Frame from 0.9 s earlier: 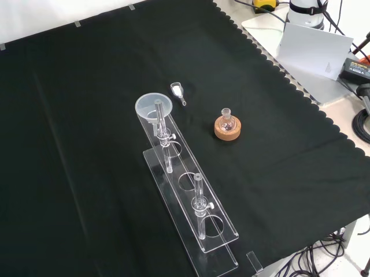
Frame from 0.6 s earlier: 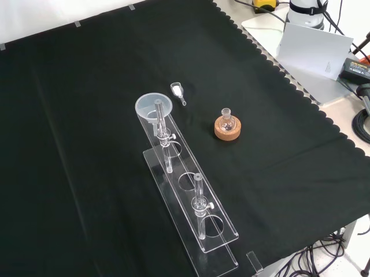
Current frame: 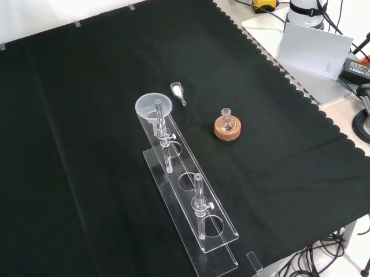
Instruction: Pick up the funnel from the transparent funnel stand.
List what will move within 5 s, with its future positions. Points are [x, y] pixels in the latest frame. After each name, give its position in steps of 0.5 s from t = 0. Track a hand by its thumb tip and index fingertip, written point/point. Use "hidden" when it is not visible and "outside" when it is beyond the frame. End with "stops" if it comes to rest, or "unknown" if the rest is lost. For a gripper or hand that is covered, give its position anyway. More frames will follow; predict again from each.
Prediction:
white five-fingered robot hand: outside outside [224, 47]/[151, 32] [219, 67]/[145, 49] [210, 85]/[139, 67] [200, 98]/[131, 81] [190, 108]/[123, 93] [181, 116]/[116, 102] [179, 119]/[116, 105] [177, 121]/[117, 108] [175, 123]/[115, 111]

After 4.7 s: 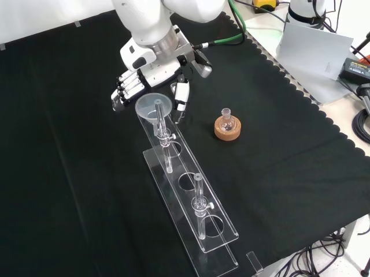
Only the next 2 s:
white five-fingered robot hand: [176, 122]/[117, 110] [173, 123]/[114, 111] [171, 125]/[112, 113] [169, 125]/[114, 114] [170, 120]/[125, 110]

